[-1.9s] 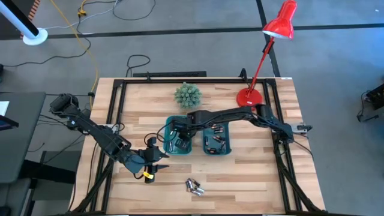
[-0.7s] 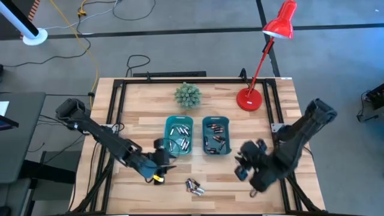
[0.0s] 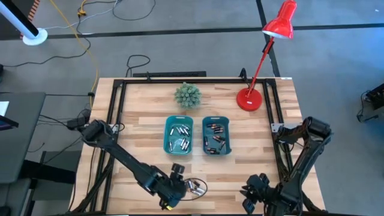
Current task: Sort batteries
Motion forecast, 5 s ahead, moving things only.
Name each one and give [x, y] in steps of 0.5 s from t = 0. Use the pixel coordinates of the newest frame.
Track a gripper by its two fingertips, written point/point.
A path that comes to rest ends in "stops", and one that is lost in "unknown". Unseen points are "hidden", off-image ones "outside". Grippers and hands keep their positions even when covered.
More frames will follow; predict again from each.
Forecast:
robot's right gripper: [240, 191]/[243, 187] [238, 193]/[240, 190] [236, 191]/[238, 188] [231, 188]/[234, 185] stops

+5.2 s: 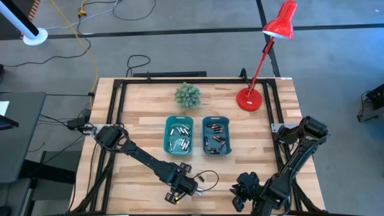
robot's left gripper: [179, 188]/[178, 190] [182, 178]/[182, 179] [206, 148]/[206, 150] [212, 136]/[211, 138] [214, 132]/[213, 134] [213, 133]/[213, 136] [214, 131]/[214, 135] [211, 129]/[211, 134] [195, 160]/[196, 164] [171, 175]/[172, 180] [162, 175]/[163, 179]
robot's right gripper: [230, 190]/[233, 187] [230, 191]/[233, 187] [225, 183]/[228, 179] [219, 170]/[223, 168] [217, 165]/[221, 164] [216, 164]/[220, 162] [217, 165]/[221, 163] [225, 177]/[228, 175] [232, 191]/[235, 187] [216, 189]/[218, 185] [201, 184]/[203, 177]

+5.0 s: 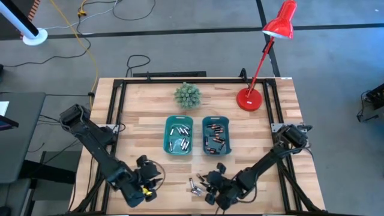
black and copper battery: [200, 178] [200, 178] hidden hidden hidden hidden hidden hidden hidden hidden [211, 140]
robot's left gripper: [162, 175]/[163, 179] [154, 167]/[155, 171] [151, 161]/[152, 166] [151, 161]/[152, 165] [151, 162]/[153, 166] [151, 162]/[153, 166] [152, 162]/[153, 166] [152, 160]/[154, 165] [155, 157]/[156, 161] [156, 156]/[157, 160] [159, 155]/[161, 161]
robot's right gripper: [201, 184]/[203, 177] [199, 178]/[202, 170] [203, 176]/[206, 169] [206, 174]/[208, 168] [210, 174]/[212, 169] [215, 175]/[215, 173] [216, 171]/[216, 171] [214, 148]/[214, 148] [215, 135]/[215, 135] [216, 139]/[218, 136] [216, 138]/[220, 134]

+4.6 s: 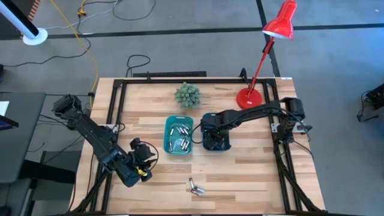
robot's left gripper: [156, 155]/[157, 160] [161, 155]/[163, 161] [182, 173]/[179, 179] [193, 179]/[189, 183] [193, 181]/[188, 184] [192, 182]/[188, 186] [187, 181]/[186, 182] [188, 172]/[187, 173] [188, 142]/[188, 144] [180, 137]/[180, 138] [176, 135]/[178, 141]
robot's right gripper: [215, 139]/[218, 136] [216, 137]/[220, 133] [228, 151]/[231, 147] [234, 169]/[237, 164] [237, 174]/[240, 170] [236, 173]/[240, 169] [236, 173]/[240, 169] [235, 173]/[239, 170] [231, 175]/[235, 172] [227, 172]/[230, 169] [226, 172]/[229, 169]

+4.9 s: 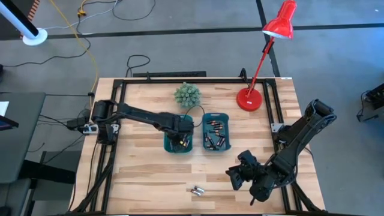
silver battery: [199, 190] [199, 190] [199, 190] [199, 190] [199, 190] [199, 190] [200, 190] [200, 189] [200, 188] [198, 184] [197, 171]
robot's left gripper: [177, 136]/[178, 141] [177, 135]/[179, 143] [166, 135]/[170, 144] [151, 148]/[155, 155] stops
robot's right gripper: [226, 172]/[229, 169] [223, 177]/[226, 173] [211, 189]/[214, 184] [199, 188]/[202, 180] [200, 190]/[202, 183] [199, 191]/[201, 184] [199, 192]/[201, 184] [202, 191]/[204, 184] [202, 190]/[203, 182] [201, 184]/[202, 184] [203, 174]/[203, 174]

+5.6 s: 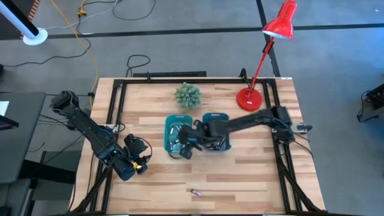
robot's left gripper: [149, 148]/[152, 156] [149, 148]/[152, 156] [149, 148]/[152, 156] [159, 155]/[159, 164] [180, 172]/[178, 182] [197, 189]/[194, 198] [199, 188]/[196, 196] [195, 191]/[194, 192] [195, 192]/[195, 193] [196, 189]/[196, 191] [196, 182]/[196, 184]
robot's right gripper: [185, 140]/[185, 140] [183, 139]/[184, 138] [183, 140]/[185, 136] [193, 133]/[196, 129] [220, 154]/[222, 149] [230, 165]/[231, 159] [239, 158]/[238, 154] [242, 150]/[242, 146] [240, 147]/[239, 143] [238, 141]/[236, 138] [238, 143]/[237, 139]

